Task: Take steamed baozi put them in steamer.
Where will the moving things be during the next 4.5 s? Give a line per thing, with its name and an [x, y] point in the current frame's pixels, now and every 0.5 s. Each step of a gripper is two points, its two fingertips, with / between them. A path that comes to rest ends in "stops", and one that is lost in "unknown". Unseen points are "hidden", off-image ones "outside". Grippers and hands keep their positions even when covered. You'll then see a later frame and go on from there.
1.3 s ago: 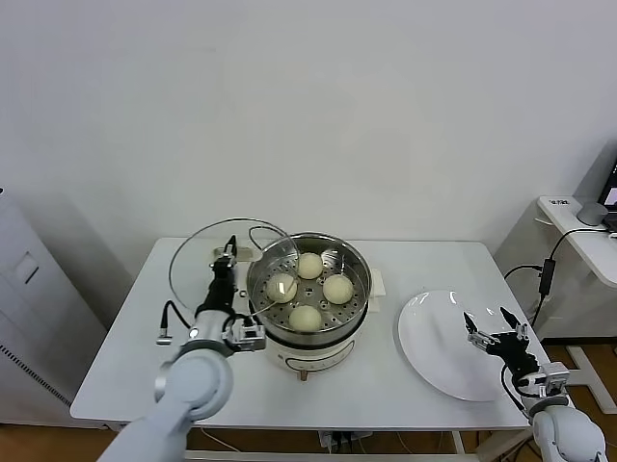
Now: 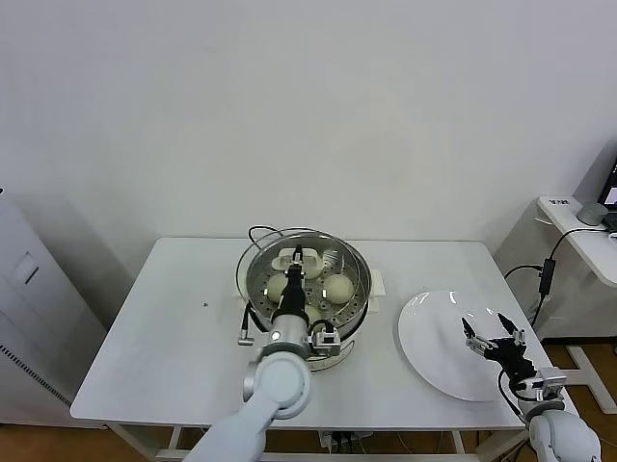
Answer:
robot's left gripper: [310, 230]/[310, 232] [320, 232]/[320, 234] [321, 234]/[321, 236] [317, 238]/[317, 240] [312, 238]/[316, 253] [301, 215]/[335, 249] [183, 222]/[225, 232] [155, 260]/[192, 265] [163, 274]/[199, 278] [167, 277]/[202, 279]
robot's right gripper: [509, 304]/[474, 306] [511, 307]/[476, 309] [514, 308]/[478, 310] [514, 309]/[479, 311] [514, 307]/[479, 309] [505, 300]/[471, 302] [499, 287]/[463, 289] [504, 288]/[468, 288] [506, 295]/[469, 295] [506, 299]/[470, 299]

